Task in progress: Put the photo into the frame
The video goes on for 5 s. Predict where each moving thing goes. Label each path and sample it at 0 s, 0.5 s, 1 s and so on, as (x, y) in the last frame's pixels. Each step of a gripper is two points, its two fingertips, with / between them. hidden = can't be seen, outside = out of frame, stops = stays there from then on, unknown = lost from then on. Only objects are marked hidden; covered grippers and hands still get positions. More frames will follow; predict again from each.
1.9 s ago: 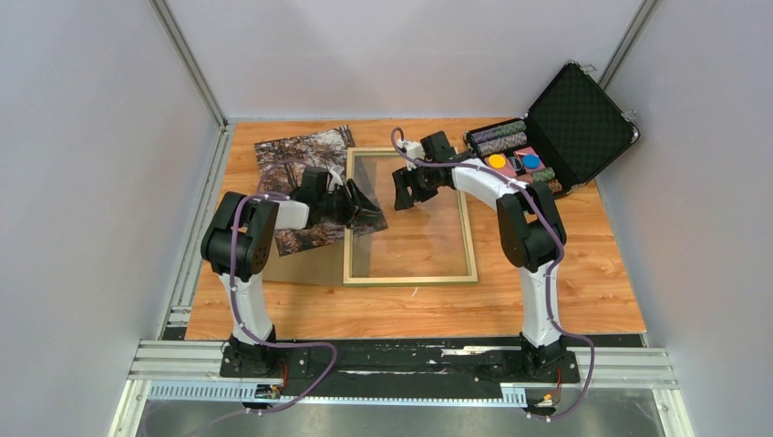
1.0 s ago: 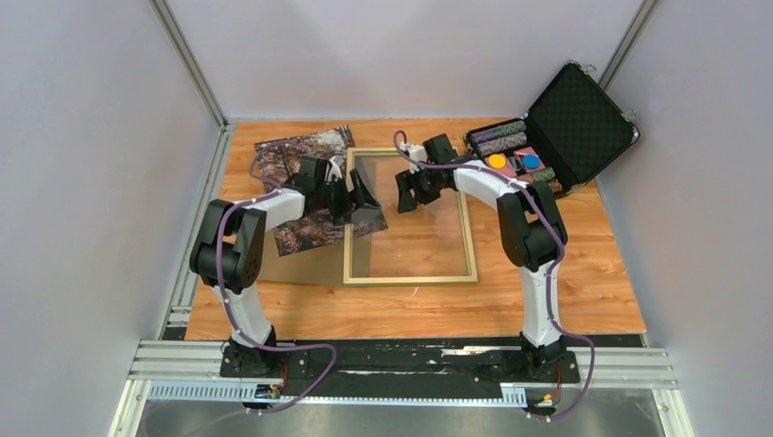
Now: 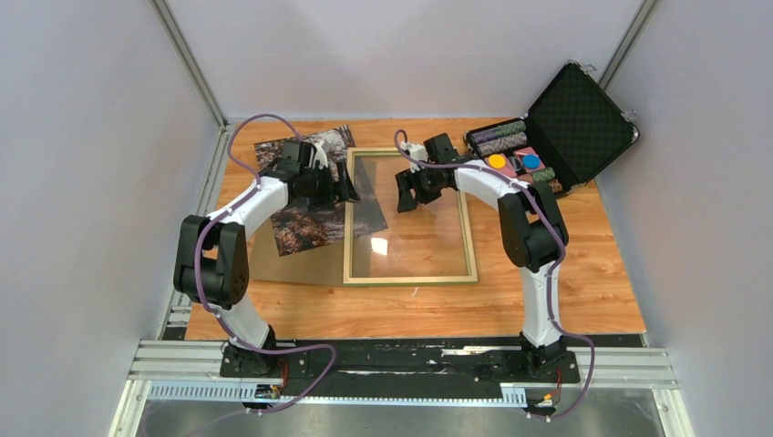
wooden picture frame with glass: (407, 212) (407, 212) (407, 212) (407, 212) (408, 214) (409, 214) (416, 212) (429, 211) (442, 210) stops
robot's left gripper: (336, 207)/(360, 200) (329, 199)/(355, 199) (318, 188)/(345, 193) (317, 190)/(344, 195) (315, 189)/(343, 194) (315, 191)/(342, 196) (309, 189)/(337, 194) stops
robot's right gripper: (400, 210)/(415, 203) (422, 196)/(440, 188) (459, 193)/(475, 190) (459, 202)/(470, 201) (461, 199)/(465, 198) (463, 197)/(467, 196) (468, 187)/(473, 187) (487, 186)/(491, 186) (500, 191)/(504, 191) stops

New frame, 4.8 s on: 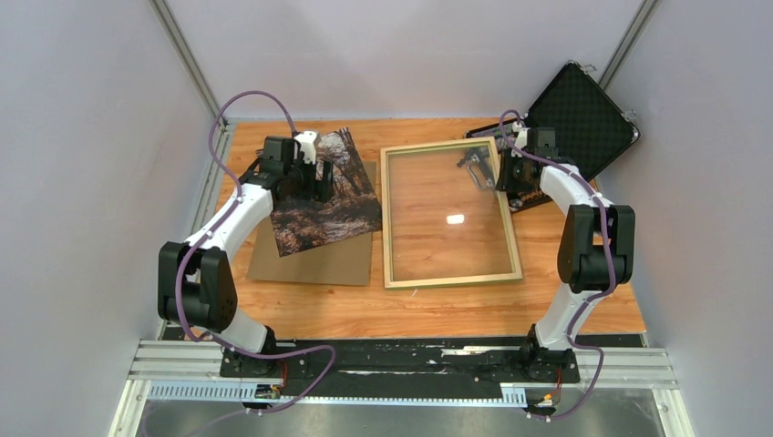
robot's left gripper: (306, 188)/(333, 193) (289, 187)/(317, 190) (254, 206)/(282, 203) (257, 212)/(283, 206) (263, 202)/(287, 194) (269, 194)/(290, 186) (267, 189)/(286, 180) (268, 186)/(286, 176) (271, 179)/(288, 169) (278, 181)/(290, 174) (278, 180)/(283, 177)
robot's right gripper: (497, 188)/(506, 188) (477, 178)/(496, 177) (398, 151)/(419, 142) (350, 178)/(368, 167) (351, 191)/(368, 181) (345, 193)/(361, 183) (339, 194)/(353, 185) stops

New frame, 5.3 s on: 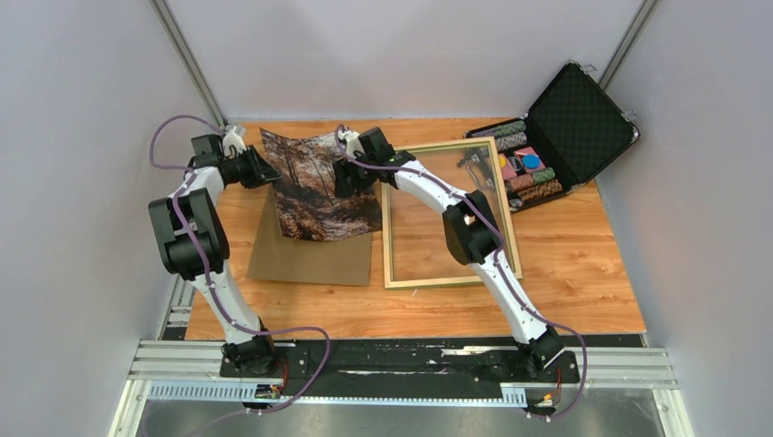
forest photo with white back: (321, 185) (320, 186) (317, 185) (310, 180) (304, 172) (314, 169) (319, 169) (318, 164) (316, 156) (322, 160) (335, 170)
robot's left gripper: (279, 177)/(282, 175) (280, 180)/(280, 180) (274, 182)/(274, 182) (265, 172)/(265, 172) (274, 161)/(274, 161) (293, 155)/(293, 155) (298, 152)/(298, 152) (302, 154)/(302, 154) (303, 154)/(303, 154) (293, 162)/(312, 148) (265, 152)/(294, 135)
robot's right gripper: (337, 195)/(352, 186) (335, 196)/(352, 186) (336, 196)/(357, 183) (321, 182)/(344, 169) (307, 185)/(330, 170) (300, 185)/(323, 167) (305, 195)/(328, 176) (313, 188)/(327, 177) (323, 188)/(326, 185) (328, 183)/(328, 182) (328, 177)/(329, 177)

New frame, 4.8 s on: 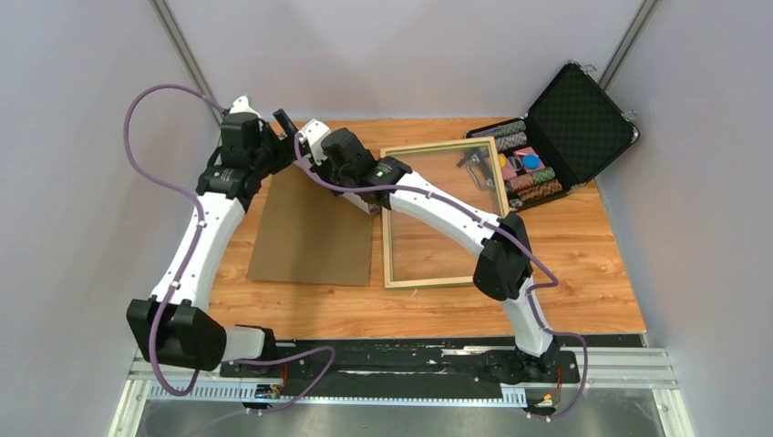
forest photo with white back: (332, 170) (340, 169) (346, 181) (318, 212) (314, 215) (314, 215) (314, 215) (314, 215) (314, 213) stops
robot's left gripper: (279, 158)/(308, 140) (226, 138)/(261, 123) (242, 145)/(276, 135) (257, 161)/(288, 154) (241, 191)/(272, 187) (258, 192)/(281, 186) (267, 193)/(286, 186) (266, 191)/(281, 185) (271, 189)/(282, 183) (277, 186)/(284, 182) (283, 187)/(283, 187)
robot's right gripper: (328, 178)/(329, 177) (330, 162)/(331, 161) (360, 122)/(361, 121) (383, 169)/(388, 166) (343, 203)/(354, 194) (343, 217)/(354, 209) (334, 219)/(343, 211) (325, 219)/(334, 211) stops

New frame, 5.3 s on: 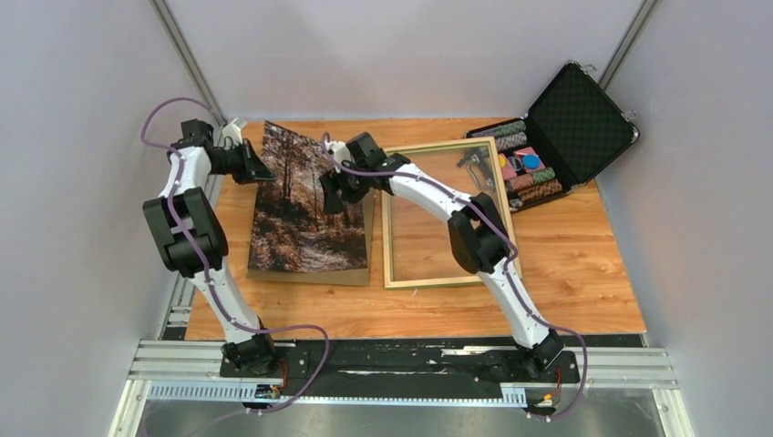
forest photo with white back: (309, 203) (302, 185) (316, 178) (324, 175) (325, 176) (324, 176) (324, 171) (324, 168) (327, 169) (336, 175) (366, 172)
robot's left gripper: (278, 177)/(278, 177) (273, 153)/(273, 153) (303, 146)/(303, 146) (307, 146)/(307, 146) (309, 149)/(309, 149) (307, 153)/(307, 153) (302, 149)/(302, 149) (301, 150)/(301, 150) (298, 151)/(308, 145) (283, 131)/(315, 117) (263, 131)/(298, 125)
robot's right gripper: (327, 211)/(344, 199) (321, 177)/(342, 166) (298, 192)/(321, 175) (305, 201)/(330, 183) (301, 204)/(325, 185) (299, 207)/(320, 190) (303, 203)/(316, 192) (312, 196)/(314, 195) (318, 191)/(319, 190) (326, 171)/(326, 171) (355, 140)/(357, 139)

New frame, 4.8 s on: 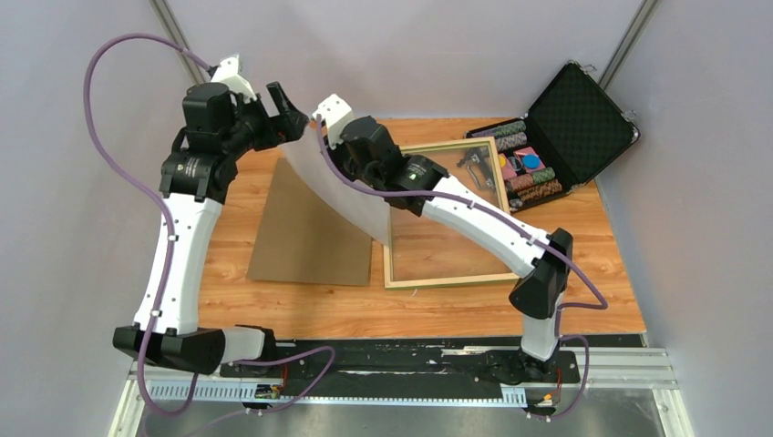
forest photo with white back: (342, 179) (402, 161) (426, 202) (433, 202) (438, 208) (446, 212) (450, 211) (447, 207) (445, 206) stops
robot's left gripper: (271, 125)/(305, 116) (268, 139)/(303, 136) (287, 145)/(318, 143) (294, 150)/(323, 148) (300, 153)/(328, 151) (304, 153)/(332, 151) (308, 155)/(334, 152) stops
robot's right gripper: (337, 155)/(338, 154) (412, 128)/(413, 128) (456, 182)/(457, 182) (466, 179)/(466, 179) (480, 192)/(481, 193) (492, 198)/(493, 198) (499, 198)/(500, 199) (497, 196)/(498, 197) (497, 195)/(498, 195) (491, 196)/(493, 198) (492, 199)/(493, 199)

